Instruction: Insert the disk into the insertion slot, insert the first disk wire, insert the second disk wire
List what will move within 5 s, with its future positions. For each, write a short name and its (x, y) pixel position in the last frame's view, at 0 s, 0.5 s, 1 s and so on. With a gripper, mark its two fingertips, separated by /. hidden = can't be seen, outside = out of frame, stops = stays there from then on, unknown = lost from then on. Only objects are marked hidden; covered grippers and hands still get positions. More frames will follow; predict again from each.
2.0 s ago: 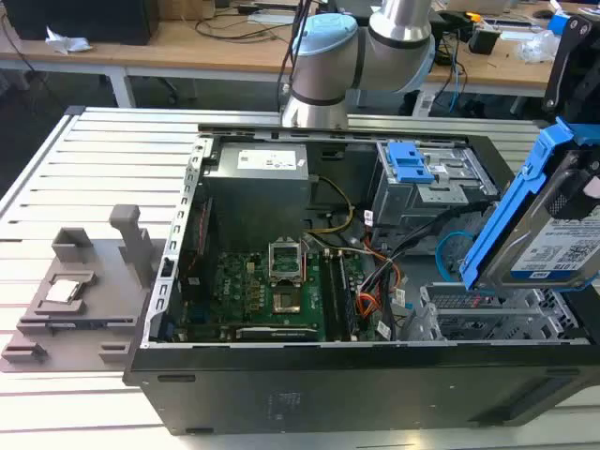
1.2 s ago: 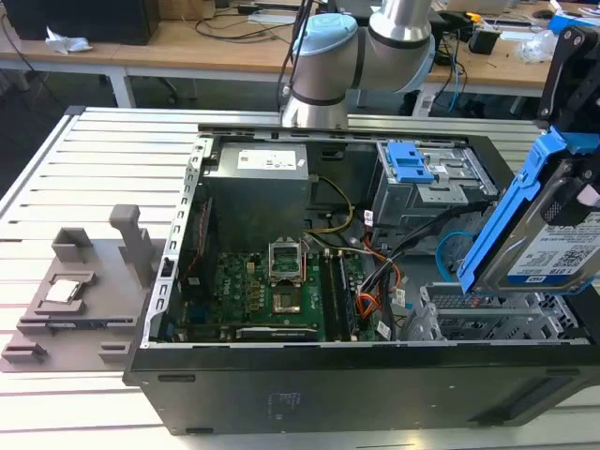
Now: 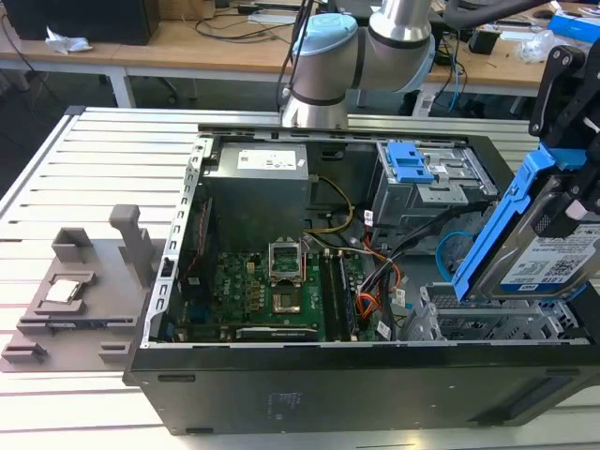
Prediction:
hard disk in blue caddy: (554, 232) (551, 235) (549, 239) (547, 243) (544, 244) (537, 238) (529, 240) (521, 243) (517, 249) (514, 254) (511, 259)
gripper: (530, 201)/(547, 227) (527, 206)/(544, 232) (524, 210)/(540, 236) (521, 213)/(537, 240) (519, 216)/(534, 242) (510, 209)/(524, 234) (501, 211)/(515, 236) (497, 216)/(511, 241) (493, 223)/(506, 248) (491, 227)/(503, 251) (488, 231)/(500, 255)

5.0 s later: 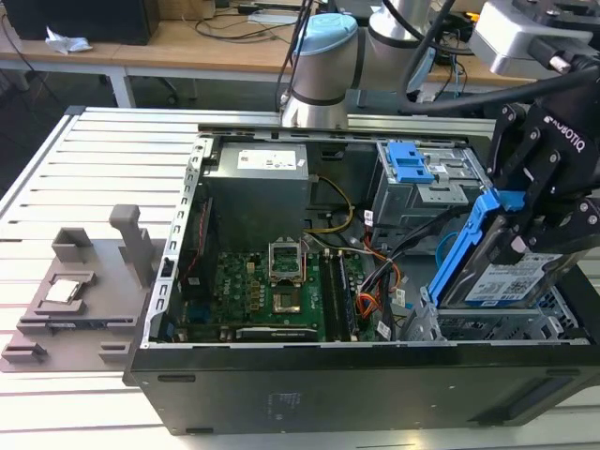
hard disk in blue caddy: (511, 259) (509, 261) (506, 266) (503, 271) (501, 276) (491, 291) (472, 320) (468, 326) stops
gripper: (488, 231)/(500, 255) (486, 235)/(498, 259) (483, 238)/(495, 262) (480, 243)/(492, 267) (477, 247)/(489, 272) (475, 251)/(486, 275) (474, 248)/(488, 278) (474, 248)/(487, 278) (478, 260)/(482, 267) stops

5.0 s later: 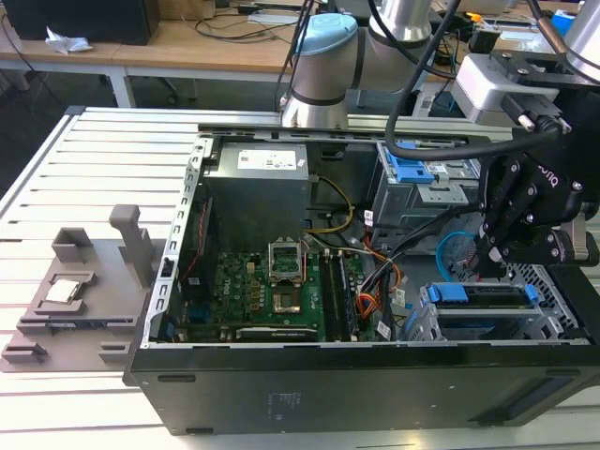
gripper: (480, 263)/(480, 263) (485, 263)/(485, 263) (503, 262)/(503, 262) (513, 262)/(513, 263) (511, 265)/(512, 266) (508, 270)/(508, 270) (504, 274)/(505, 274) (504, 275)/(504, 275) (504, 275)/(505, 275) (503, 273)/(506, 279) (499, 264)/(511, 287)

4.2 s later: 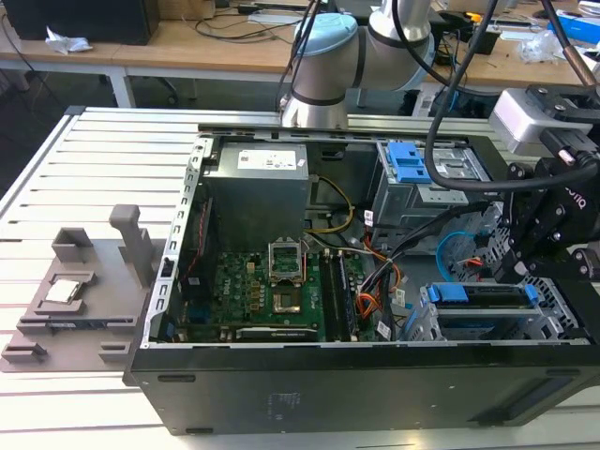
multicolored power wire with black connector: (481, 268) (481, 268) (481, 268) (481, 268) (480, 268) (479, 269) (479, 269) (479, 270) (480, 274) (487, 274) (494, 274)
gripper: (504, 275)/(505, 276) (500, 267)/(509, 284) (498, 263)/(510, 286) (494, 257)/(505, 279) (484, 258)/(494, 279) (483, 259)/(492, 280) (486, 267)/(489, 272) (486, 267)/(489, 272) (490, 274)/(492, 279) (499, 276)/(501, 281) (508, 276)/(510, 281)

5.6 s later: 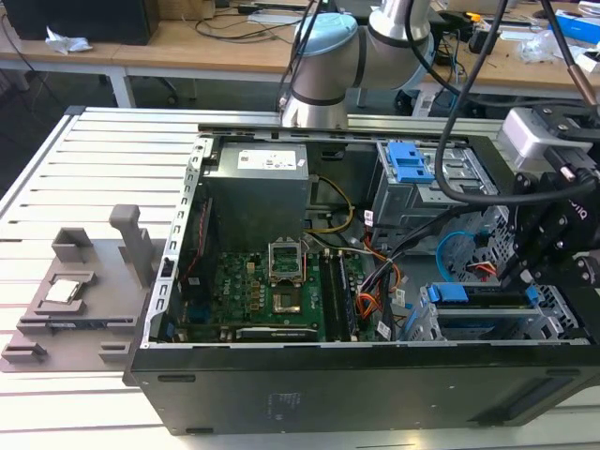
gripper: (509, 278)/(511, 283) (509, 279)/(511, 284) (504, 278)/(507, 283) (500, 274)/(503, 279) (500, 275)/(503, 280) (501, 277)/(503, 282) (501, 280)/(504, 285) (500, 281)/(503, 287) (507, 265)/(515, 281) (523, 249)/(526, 253) (529, 243)/(530, 244)

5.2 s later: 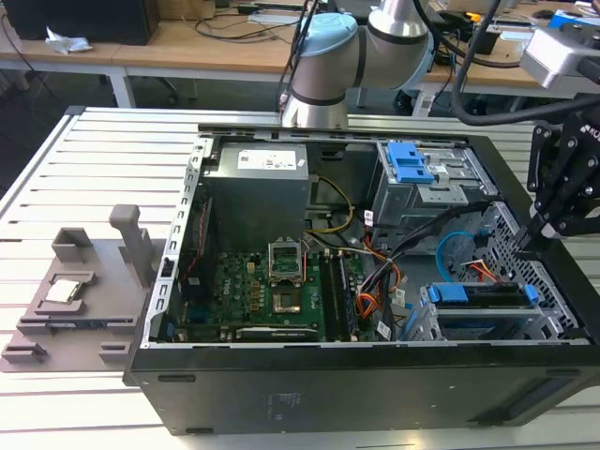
gripper: (529, 243)/(530, 244) (530, 243)/(530, 244) (530, 243)/(530, 244) (526, 238)/(533, 249) (525, 236)/(537, 252) (525, 237)/(540, 253) (524, 236)/(539, 252) (506, 223)/(519, 238) (483, 220)/(495, 234) (477, 226)/(489, 240) (476, 230)/(487, 244)

